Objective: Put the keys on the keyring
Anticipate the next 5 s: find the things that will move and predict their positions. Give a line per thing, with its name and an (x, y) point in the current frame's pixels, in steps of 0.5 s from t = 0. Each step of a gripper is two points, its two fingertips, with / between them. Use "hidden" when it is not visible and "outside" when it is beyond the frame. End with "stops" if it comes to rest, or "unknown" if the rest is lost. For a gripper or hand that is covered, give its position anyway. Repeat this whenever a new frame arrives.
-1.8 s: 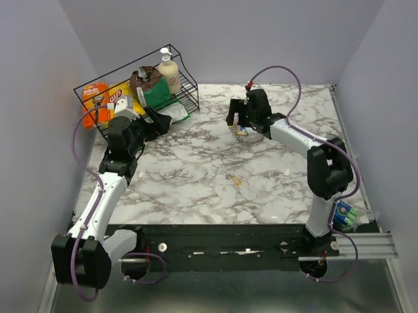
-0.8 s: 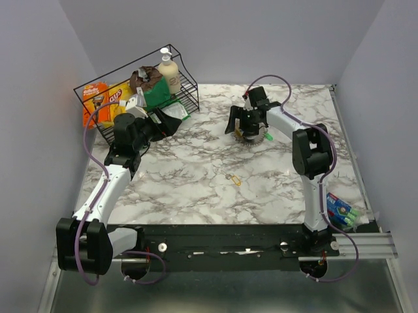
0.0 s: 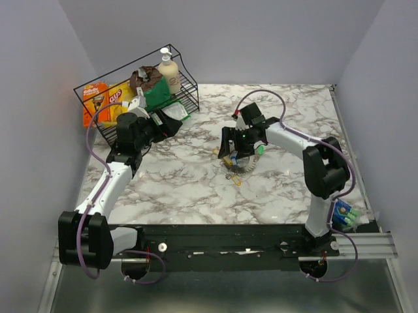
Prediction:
robot's left gripper: (165, 126)/(180, 122) (166, 127)/(180, 122) (179, 127)/(196, 124) (190, 128)/(211, 130) (187, 128)/(208, 131) (191, 132)/(211, 136) (192, 133)/(212, 137) (192, 133)/(212, 137) (193, 134)/(213, 138) (195, 135)/(215, 139) (211, 132)/(227, 137)
robot's right gripper: (220, 156)/(236, 158) (247, 134)/(265, 138) (252, 140)/(270, 145) (252, 141)/(270, 145) (252, 142)/(270, 146) (251, 153)/(268, 157) (250, 153)/(267, 156) (246, 154)/(263, 157) (244, 149)/(261, 151) (239, 142)/(256, 143) (239, 139)/(255, 141)

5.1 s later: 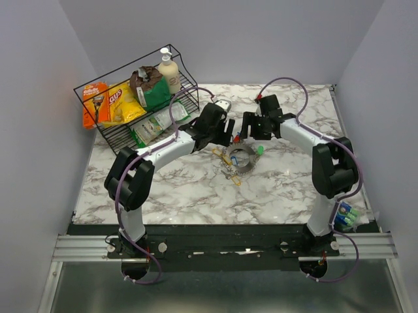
robot's left gripper: (213, 134)/(229, 139) (216, 133)/(230, 136) (216, 139)/(228, 141) (216, 139)/(225, 140) (192, 143)/(205, 142) (188, 138)/(202, 137) stops
robot's right gripper: (240, 137)/(255, 139) (240, 134)/(251, 135) (237, 135)/(248, 136) (232, 139)/(243, 140) (221, 147)/(231, 146) (222, 150)/(229, 150) (222, 146)/(228, 146) (223, 146)/(227, 146) (223, 146)/(226, 146) (224, 139)/(228, 139) (223, 139)/(226, 139)

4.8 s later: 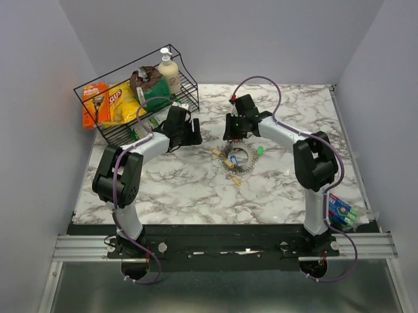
robot's left gripper: (187, 140)/(201, 140) (188, 141)/(202, 140) (189, 142)/(202, 141) (189, 142)/(202, 141) (193, 142)/(205, 142) (211, 138)/(220, 142) (220, 135)/(227, 140) (227, 143)/(232, 148) (224, 143)/(229, 148) (226, 145)/(228, 148) (228, 143)/(228, 143)
robot's right gripper: (224, 139)/(227, 139) (223, 140)/(226, 140) (223, 142)/(226, 142) (223, 146)/(226, 145) (225, 139)/(229, 139) (229, 143)/(233, 142) (236, 140)/(240, 140) (241, 140)/(244, 140) stops

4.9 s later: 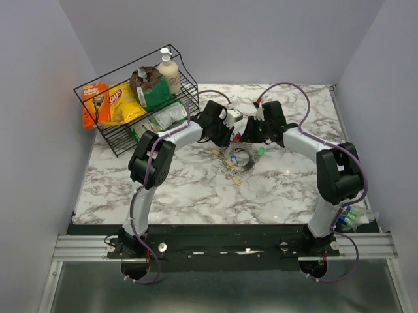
robot's left gripper: (228, 144)/(228, 144) (228, 143)/(229, 143) (226, 141)/(230, 145) (225, 143)/(228, 146) (226, 145)/(226, 145) (229, 146)/(229, 146) (232, 143)/(232, 143) (234, 139)/(234, 139) stops
robot's right gripper: (240, 140)/(243, 140) (240, 140)/(243, 140) (240, 140)/(243, 140) (240, 140)/(243, 140) (240, 140)/(243, 140) (240, 139)/(244, 140) (240, 134)/(250, 134) (239, 140)/(252, 137) (240, 147)/(246, 136) (240, 151)/(244, 139) (240, 152)/(244, 139)

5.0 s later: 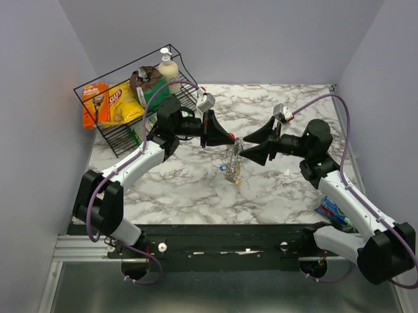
metal keyring disc with coloured key tags: (233, 162) (230, 162) (236, 164) (240, 168) (235, 170) (235, 170) (235, 170) (234, 168) (237, 169) (238, 171) (239, 172)
robot's left gripper: (234, 140)/(234, 140) (235, 142)/(235, 142) (236, 144)/(236, 144) (236, 147)/(236, 147) (236, 147)/(236, 147) (237, 146)/(237, 146) (237, 145)/(237, 145) (238, 129)/(239, 134) (236, 129)/(241, 140) (235, 137)/(239, 149) (241, 144)/(243, 152)
robot's right gripper: (240, 152)/(244, 139) (240, 153)/(243, 139) (240, 154)/(243, 143) (240, 153)/(242, 142) (238, 151)/(239, 144) (237, 150)/(237, 150) (238, 150)/(238, 150) (239, 149)/(239, 149) (241, 151)/(241, 151) (243, 153)/(243, 153) (244, 154)/(244, 154)

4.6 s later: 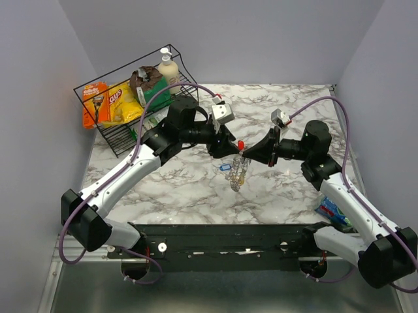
metal keyring disc with coloured key tags: (238, 172) (239, 173) (239, 173) (235, 174) (231, 174) (231, 176) (233, 178) (232, 181) stops
robot's left gripper: (236, 139)/(240, 150) (242, 146)/(243, 152) (244, 152)/(244, 152) (237, 156)/(237, 156) (230, 161)/(230, 161) (230, 161)/(230, 161) (230, 166)/(230, 166) (232, 167)/(232, 167) (232, 168)/(232, 168) (231, 157)/(231, 169) (224, 150)/(225, 163)
robot's right gripper: (243, 153)/(243, 153) (244, 154)/(244, 154) (245, 153)/(245, 152) (251, 152)/(260, 131) (249, 151)/(259, 133) (243, 161)/(247, 142) (237, 166)/(239, 149) (235, 169)/(236, 157) (231, 169)/(231, 165) (232, 165)/(232, 165) (234, 168)/(234, 168)

